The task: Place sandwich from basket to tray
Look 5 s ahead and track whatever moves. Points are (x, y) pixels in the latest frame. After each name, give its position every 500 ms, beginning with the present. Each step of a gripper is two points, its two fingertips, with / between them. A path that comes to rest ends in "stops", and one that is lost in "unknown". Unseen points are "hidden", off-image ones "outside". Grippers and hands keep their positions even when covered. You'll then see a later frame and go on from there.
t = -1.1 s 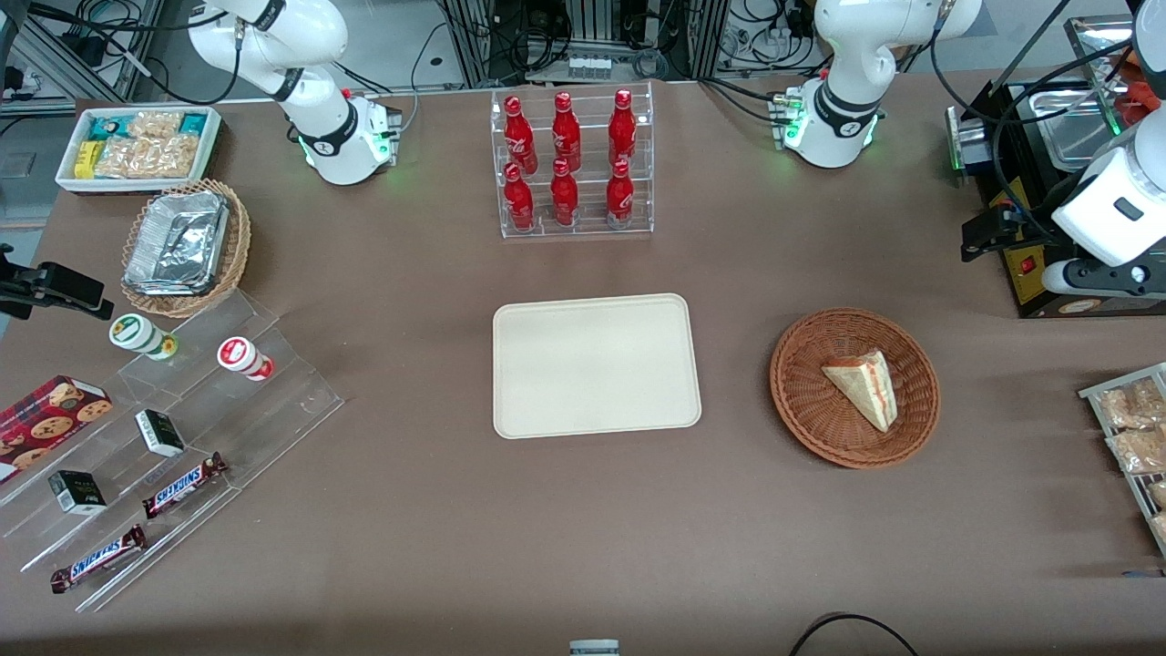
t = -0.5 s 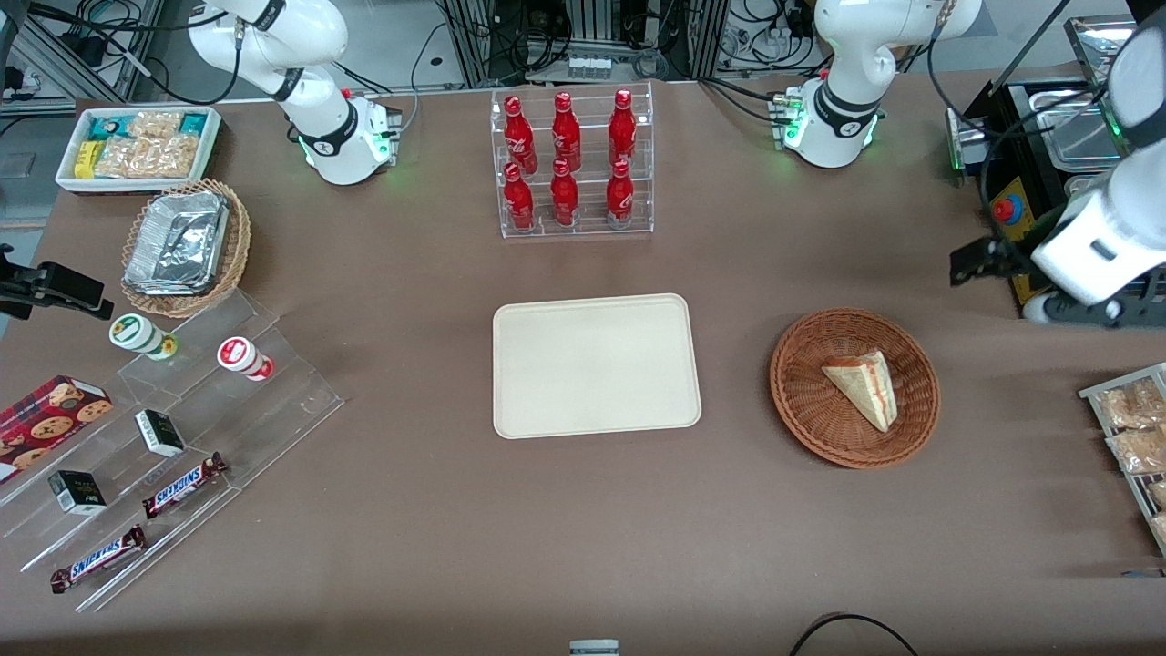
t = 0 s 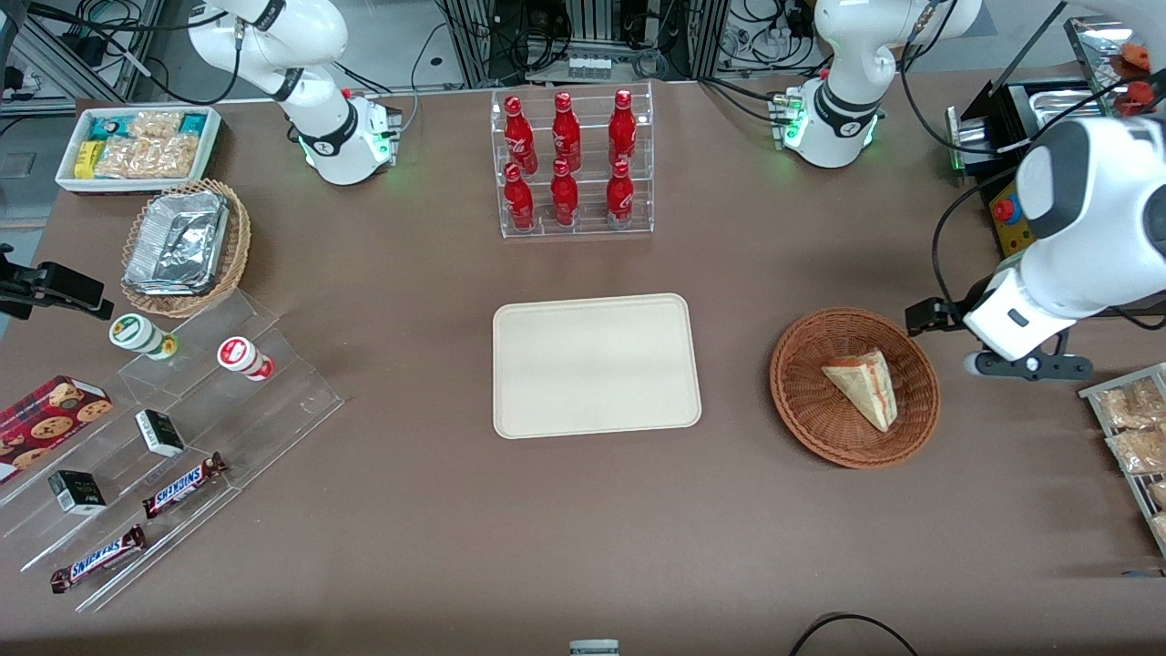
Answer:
triangular sandwich: (864, 386) (864, 386) (864, 386) (864, 386) (864, 386) (864, 386) (864, 386) (862, 388) (818, 393) (737, 393) (655, 381)
gripper: (913, 331)/(975, 334) (889, 355)/(945, 352) (876, 378)/(923, 358) (865, 387)/(899, 355) (857, 389)/(890, 357) (854, 386)/(879, 361) (861, 378)/(871, 368) (868, 377)/(874, 371) (818, 376)/(826, 372) (730, 374)/(738, 371) (649, 361)/(657, 359)

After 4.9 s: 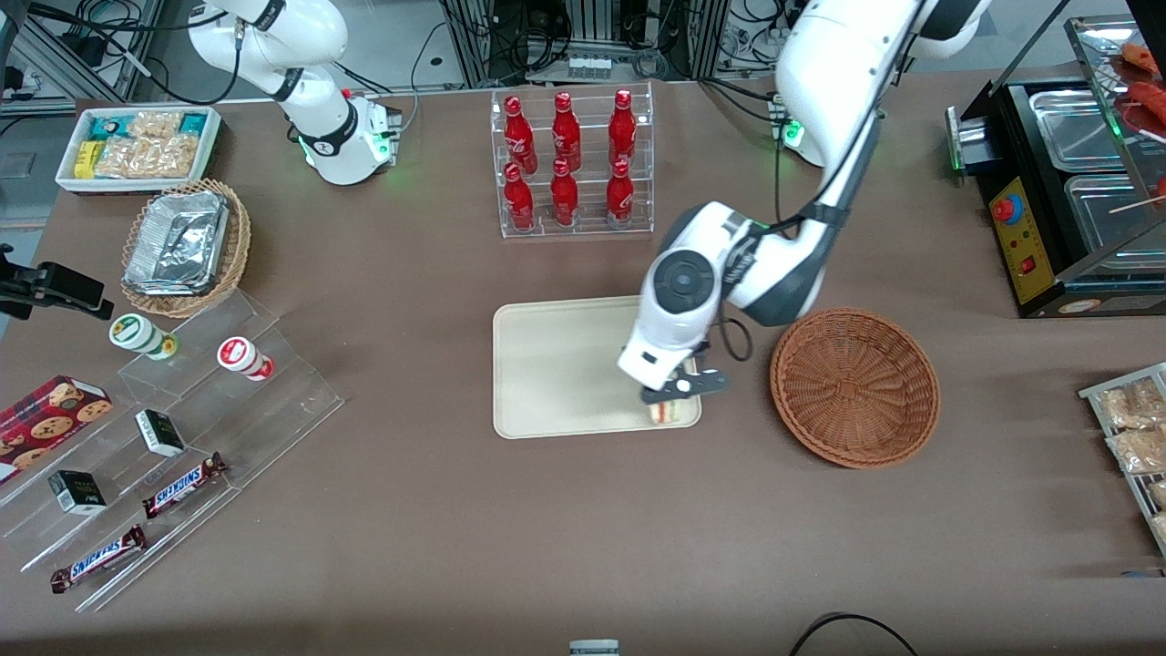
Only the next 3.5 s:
triangular sandwich: (663, 384) (611, 366) (605, 367) stops
gripper: (658, 363)/(667, 361) (603, 347)/(611, 345) (593, 348)/(601, 346) (591, 351)/(604, 348) (560, 350)/(609, 340) (615, 350)/(672, 337) (741, 371)/(802, 362) (869, 345)/(933, 346)

